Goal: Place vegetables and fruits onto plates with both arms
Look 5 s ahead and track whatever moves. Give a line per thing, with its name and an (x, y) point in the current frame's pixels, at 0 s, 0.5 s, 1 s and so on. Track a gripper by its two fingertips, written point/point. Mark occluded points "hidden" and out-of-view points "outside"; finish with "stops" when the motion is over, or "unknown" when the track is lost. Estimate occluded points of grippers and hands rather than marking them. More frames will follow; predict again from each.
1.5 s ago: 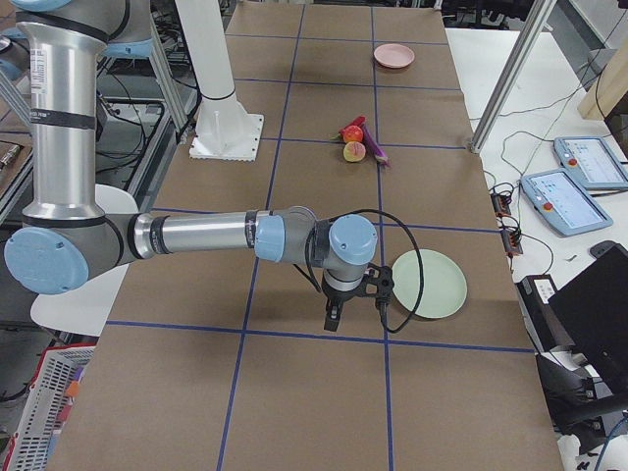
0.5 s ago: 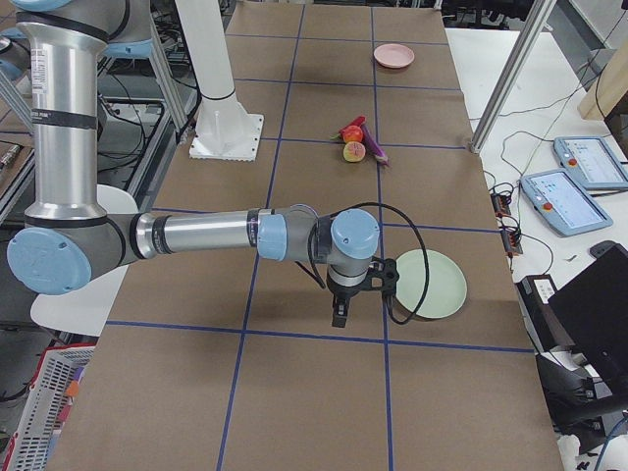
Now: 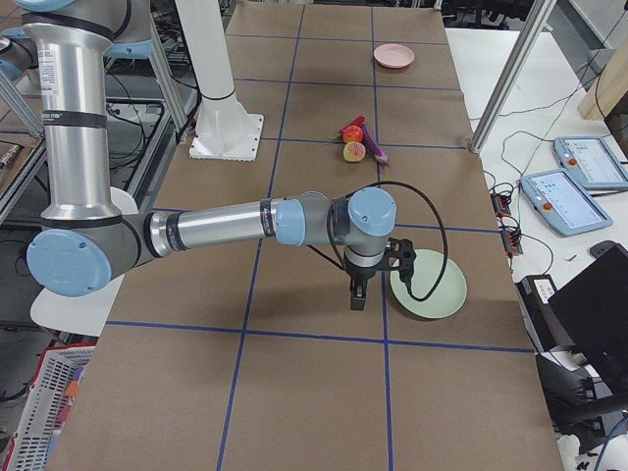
robot's left gripper: outside/(378, 3) (384, 11)/(380, 20) (371, 44)/(371, 52) (357, 79)/(363, 88) (353, 108)/(362, 118) (358, 115)/(366, 125) (361, 110)/(370, 121) (356, 111)/(366, 122) (352, 116)/(360, 125) (350, 120)/(357, 129) (353, 123)/(356, 127)
robot's right gripper: (356, 271)/(355, 305) (366, 260)/(367, 294) (366, 261)/(368, 294) (368, 256)/(371, 288) (370, 253)/(373, 285) stops

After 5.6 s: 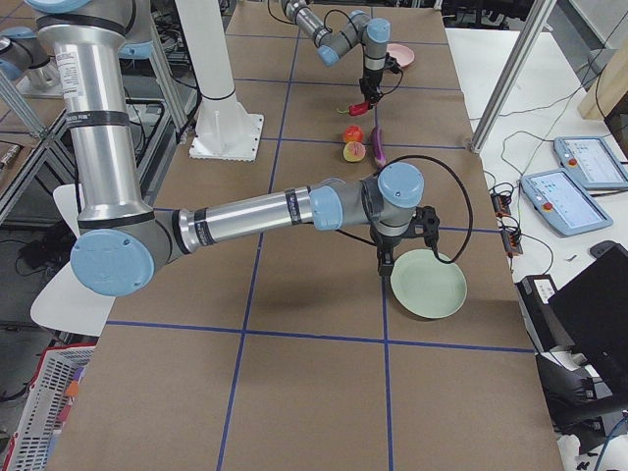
red chili pepper: (358, 108) (376, 84) (393, 60) (400, 52) (402, 52) (401, 54) (398, 57) stops
robot's left gripper: (367, 105)/(370, 108) (383, 79)/(386, 83) (404, 57)/(406, 61) (414, 48)/(415, 52) (414, 48)/(415, 53) (408, 55)/(408, 60) (412, 43)/(411, 59) (416, 35)/(416, 52) stops
robot's right gripper: (380, 236)/(382, 268) (390, 190)/(390, 217) (387, 158)/(384, 181) (378, 147)/(374, 167) (371, 146)/(366, 165) (364, 144)/(359, 163) (364, 136)/(359, 154) (368, 137)/(363, 154) (365, 137)/(360, 154) (364, 140)/(359, 156) (360, 143)/(354, 159)

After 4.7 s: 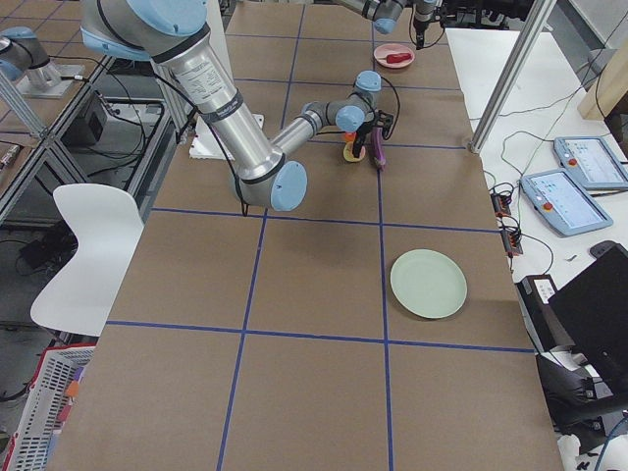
purple eggplant: (378, 147) (378, 147) (378, 147) (378, 147) (378, 147) (378, 147) (378, 147) (379, 143) (380, 138) (385, 129) (405, 106)
yellow-pink peach: (354, 151) (354, 151) (354, 151) (371, 161) (388, 172) (405, 182) (425, 211) (432, 229) (439, 246) (442, 263) (431, 281)
robot's left gripper: (417, 33)/(417, 50) (417, 33)/(417, 49) (416, 36)/(417, 52) (405, 52)/(409, 65) (384, 82)/(394, 95) (369, 109)/(383, 119) (365, 126)/(381, 135) (364, 133)/(380, 141) (372, 134)/(379, 138) (388, 117)/(396, 120) (408, 93)/(416, 96)
robot's right gripper: (362, 141)/(356, 157) (359, 143)/(353, 159) (358, 147)/(353, 160) (369, 142)/(363, 156) (387, 148)/(382, 164) (407, 173)/(407, 190) (426, 202)/(430, 221) (438, 225)/(444, 244) (442, 238)/(449, 258) (444, 256)/(453, 275) (426, 276)/(435, 295)

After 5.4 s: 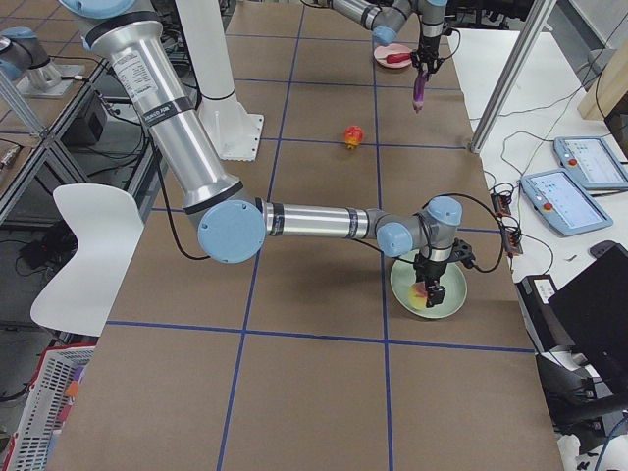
purple eggplant: (420, 88) (426, 69) (414, 52) (403, 35) (397, 39) (392, 44) (388, 48) stops
robot's left gripper: (420, 78)/(427, 81) (430, 57)/(436, 60) (428, 42)/(431, 46) (419, 32)/(420, 37) (409, 34)/(409, 38) (403, 42)/(403, 46) (399, 50)/(399, 54) (399, 48)/(399, 53) (407, 35)/(409, 44) (414, 21)/(418, 31) (415, 18)/(419, 28)
robot's right gripper: (419, 285)/(429, 305) (422, 257)/(431, 282) (414, 205)/(415, 229) (395, 169)/(391, 189) (384, 146)/(378, 165) (378, 132)/(371, 150) (369, 123)/(362, 140) (362, 115)/(355, 132) (356, 114)/(348, 130) (355, 115)/(348, 130) (356, 119)/(349, 133)

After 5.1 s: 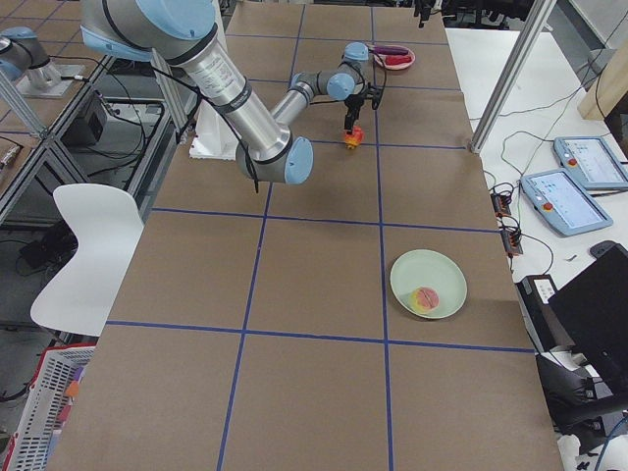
red pomegranate: (353, 135) (353, 137) (363, 142) (379, 149) (394, 155) (418, 184) (439, 221) (439, 246) (439, 272) stops
robot's left gripper: (415, 18)/(419, 28) (415, 18)/(420, 28) (415, 14)/(420, 24) (397, 8)/(399, 16) (379, 1)/(378, 8) (374, 2)/(372, 9) (372, 3)/(371, 11) (372, 3)/(370, 11) (373, 3)/(371, 11) (373, 2)/(370, 10) outside/(364, 1)
robot's right gripper: (356, 120)/(350, 134) (356, 128)/(351, 142) (355, 131)/(351, 143) (367, 125)/(363, 138) (389, 142)/(388, 155) (419, 170)/(424, 185) (439, 220)/(448, 236) (434, 255)/(443, 273) (431, 250)/(441, 273) (415, 238)/(421, 265) (376, 253)/(378, 283)

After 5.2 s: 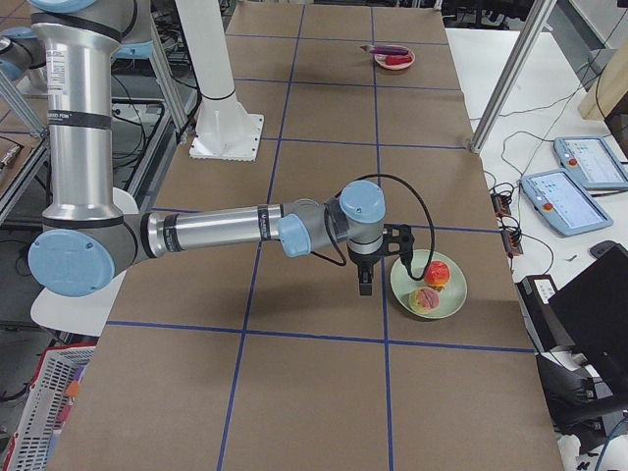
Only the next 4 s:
robot's right gripper: (366, 258)/(367, 290) (352, 271)/(350, 304) (347, 285)/(346, 320) (335, 277)/(331, 312) (327, 288)/(325, 323) (328, 290)/(328, 325) (332, 286)/(332, 321) stops

